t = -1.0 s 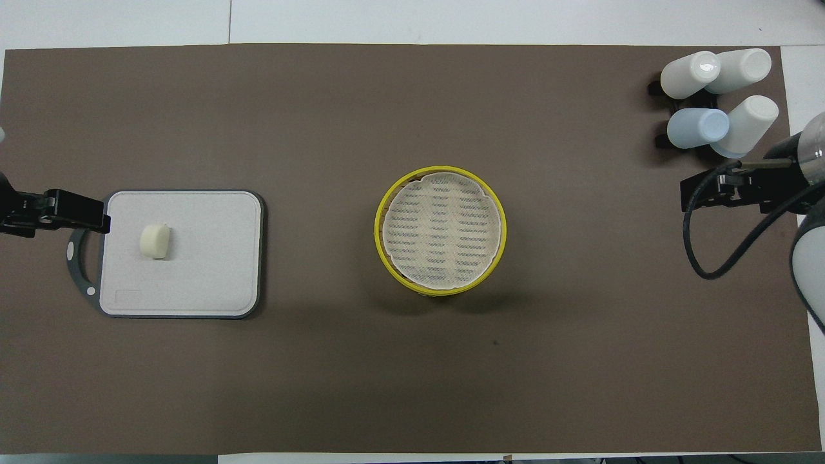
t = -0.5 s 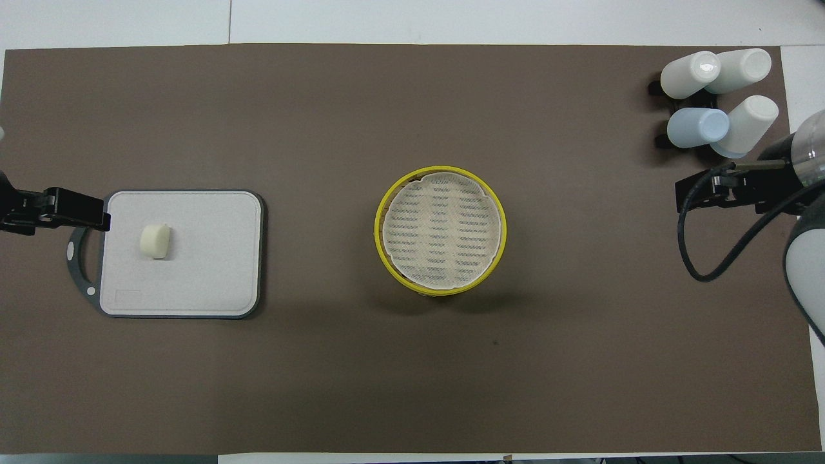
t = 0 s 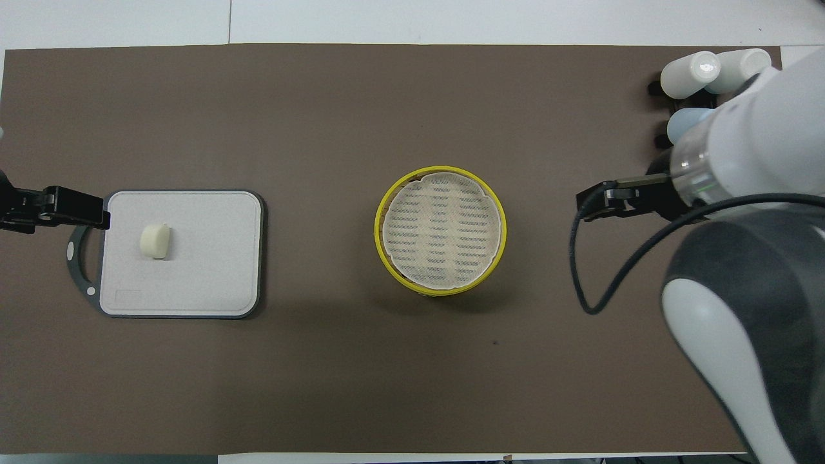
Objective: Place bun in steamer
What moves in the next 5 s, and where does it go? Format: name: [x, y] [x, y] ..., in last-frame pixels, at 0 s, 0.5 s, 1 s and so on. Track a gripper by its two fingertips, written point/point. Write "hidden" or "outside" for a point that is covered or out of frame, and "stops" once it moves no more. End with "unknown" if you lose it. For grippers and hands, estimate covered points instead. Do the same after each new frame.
small white bun: [156, 241] [156, 241] [156, 241] [156, 241] [155, 215] [195, 182] hidden hidden hidden [432, 233] hidden
yellow-rimmed woven steamer lid: [441, 231] [441, 231] [441, 231] [441, 231] [478, 224] [623, 191] [725, 182] [745, 181] [721, 182] [597, 202] [471, 227]
robot's left gripper: [103, 219]/[32, 223] [132, 236]/[77, 235] [175, 242]/[130, 239] [174, 242]/[148, 240] [150, 215]/[141, 215] [291, 174]/[281, 177] [439, 234]/[428, 237] [439, 232]/[421, 238] [420, 209]/[374, 229] [223, 192]/[161, 209] [109, 229]/[39, 241]
robot's right gripper: [656, 208]/[586, 213] [425, 212]/[370, 212] [410, 225]/[359, 228] [402, 239]/[372, 241] [413, 229]/[408, 229] [597, 203]/[591, 205] [681, 205]/[675, 207] [680, 212]/[675, 214] [674, 210]/[669, 212] [501, 203]/[495, 203] [403, 232]/[398, 232]

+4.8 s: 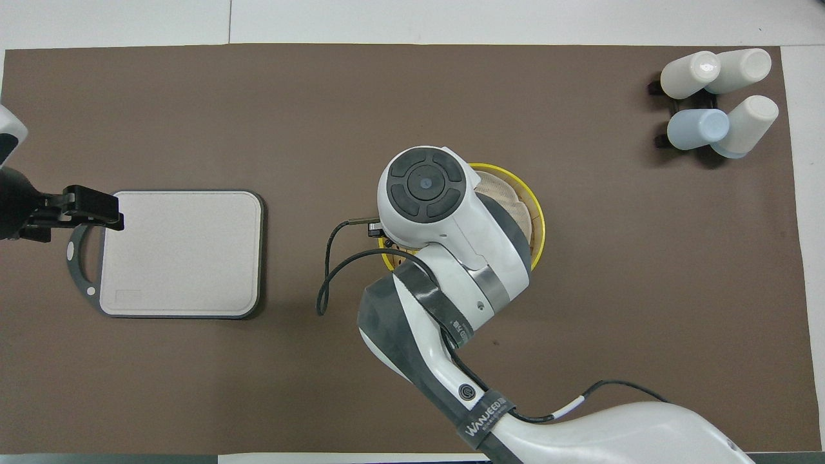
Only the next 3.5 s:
yellow-rimmed woven steamer lid: [478, 228] [459, 226] [443, 230] stops
robot's left gripper: [121, 218]/[53, 229] [105, 233]/[34, 243] [99, 232]/[30, 237] [93, 227]/[22, 232] [98, 225]/[28, 229] stops
robot's right gripper: [416, 232]/[410, 232] [396, 224]/[391, 224] [381, 227]/[376, 227] [381, 227]/[372, 227] [448, 205]/[399, 200] [693, 197]/[621, 188] [738, 220]/[664, 216] [745, 212]/[675, 207]

